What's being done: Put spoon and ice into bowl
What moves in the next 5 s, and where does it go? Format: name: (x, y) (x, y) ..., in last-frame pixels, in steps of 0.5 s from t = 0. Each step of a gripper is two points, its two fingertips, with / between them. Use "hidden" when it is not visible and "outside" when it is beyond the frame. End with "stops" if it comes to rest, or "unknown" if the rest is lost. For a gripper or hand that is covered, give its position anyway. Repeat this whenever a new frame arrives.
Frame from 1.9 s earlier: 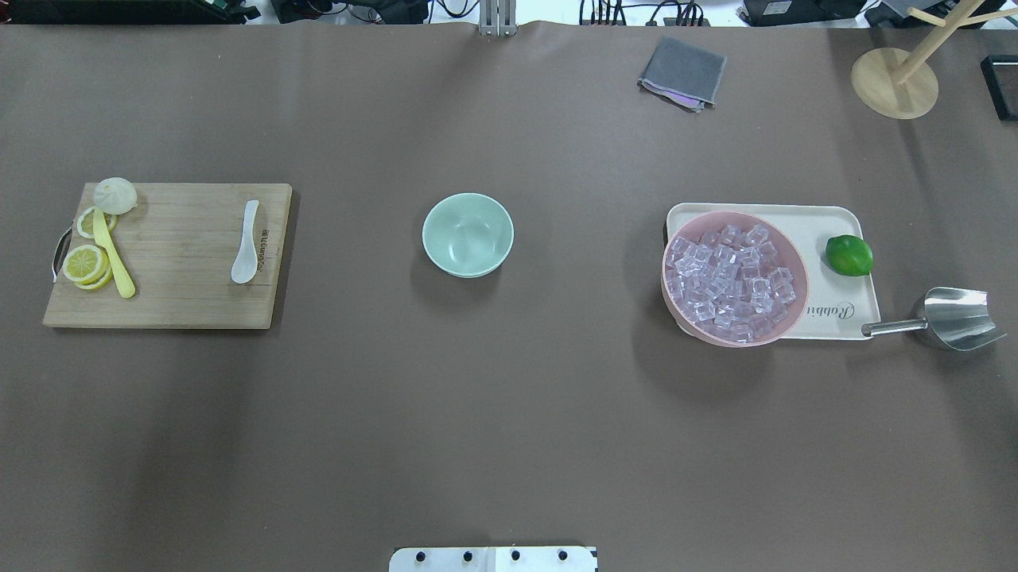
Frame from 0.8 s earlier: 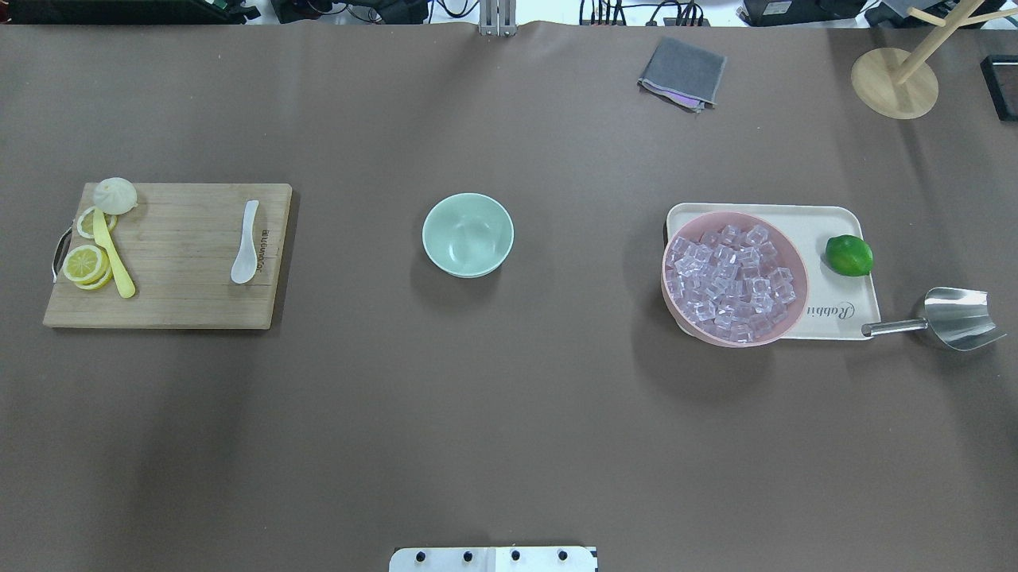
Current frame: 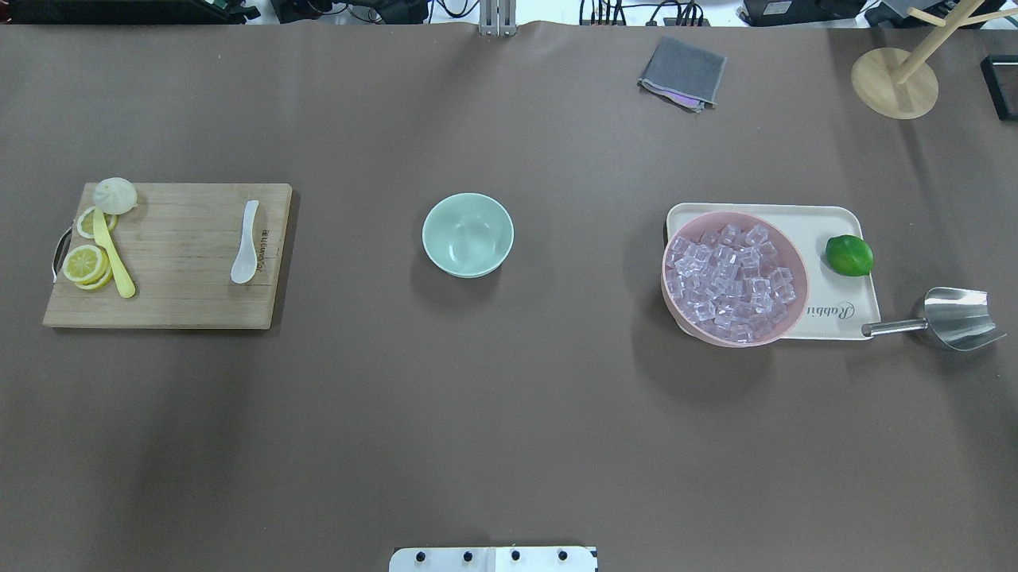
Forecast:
robot's left gripper: outside outside outside outside outside/(5, 124) (84, 128)/(147, 129) (176, 169)/(232, 166) (216, 201)/(271, 201) (230, 212)/(268, 213) (233, 219)/(259, 220) (246, 220)/(251, 220)
robot's right gripper: outside outside outside outside (993, 178)/outside (929, 166)/(983, 155) (845, 154)/(903, 149) (808, 146)/(866, 144) (799, 147)/(858, 146) stops

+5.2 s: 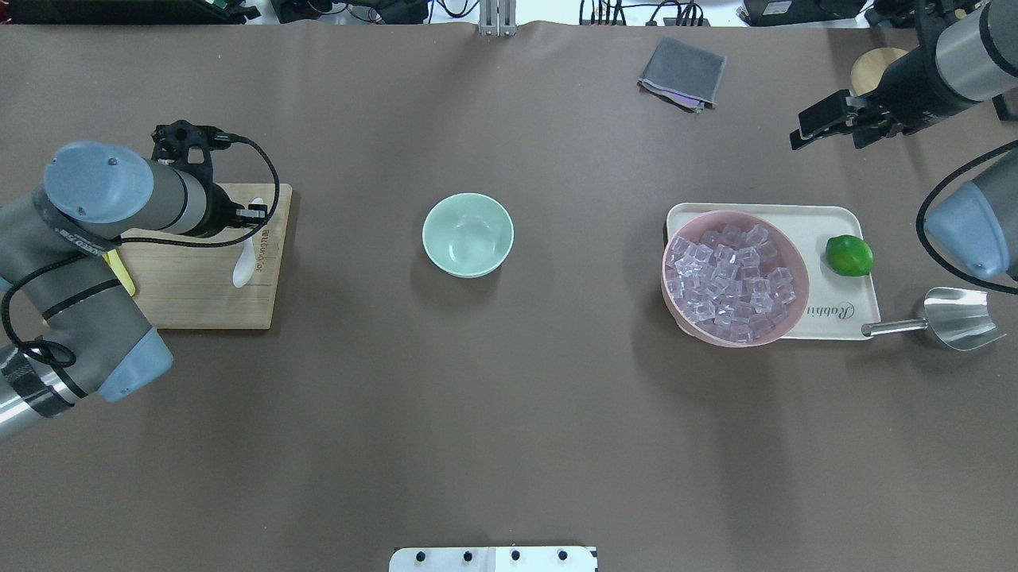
white ceramic spoon: (248, 248) (256, 224) (280, 200) stops
robot's left gripper: (249, 221)/(253, 221) (256, 194)/(261, 194) (279, 166)/(284, 166) stops
robot's right gripper: (795, 144)/(854, 142) (770, 139)/(829, 137) (723, 186)/(782, 178) (723, 244)/(773, 215) (685, 275)/(729, 241) (683, 283)/(721, 253) (682, 283)/(714, 259) (682, 281)/(705, 263) (675, 277)/(699, 260) stops

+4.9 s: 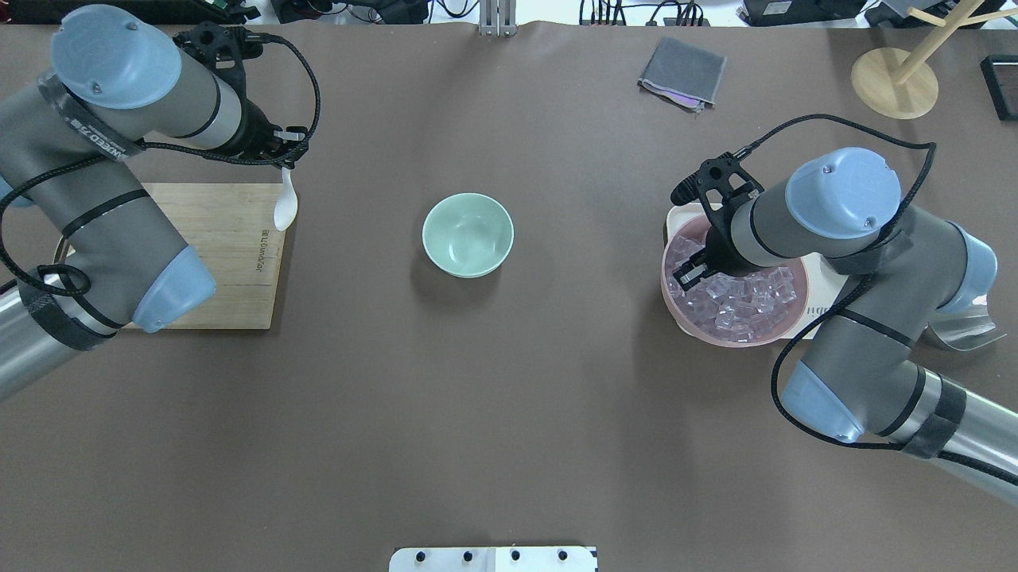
white ceramic spoon: (286, 197) (294, 196) (369, 190) (426, 190) (450, 201) (472, 227) stops
clear ice cube: (684, 283) (681, 257) (667, 207) (650, 182) (637, 175) (618, 178) (580, 180) (555, 180) hidden (456, 254) (456, 254)
robot's left gripper: (285, 162)/(290, 162) (295, 161)/(300, 161) (362, 160)/(367, 159) (418, 158)/(422, 156) (444, 168)/(449, 167) (443, 186)/(473, 180) (362, 141)/(420, 133) (205, 66)/(265, 70) (109, 37)/(170, 45) (104, 40)/(165, 48) (97, 45)/(158, 54)
robot's right gripper: (681, 273)/(695, 263) (678, 247)/(693, 238) (662, 206)/(680, 200) (644, 182)/(663, 176) (630, 175)/(649, 170) (617, 178)/(636, 174) (565, 180)/(585, 177) (501, 197)/(521, 194) (466, 227)/(485, 225) (444, 219)/(489, 213) (521, 184)/(589, 181)

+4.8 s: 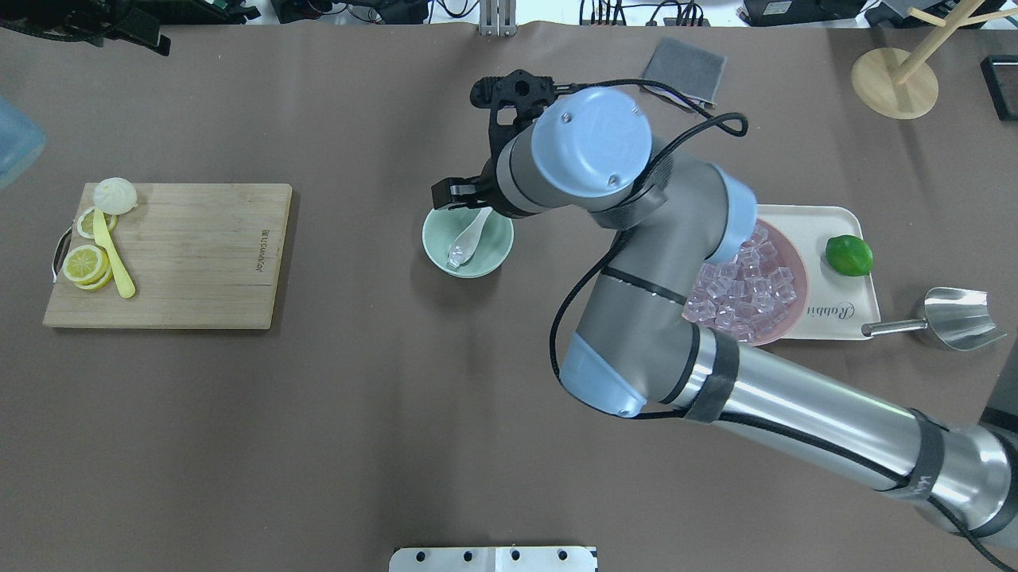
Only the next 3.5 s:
robot's left gripper: (104, 40)/(165, 49) (73, 55)/(136, 64) outside/(17, 99) outside outside outside stops
robot's right gripper: (457, 201)/(521, 196) (669, 165)/(742, 158) (944, 184)/(1016, 157) outside outside outside outside outside

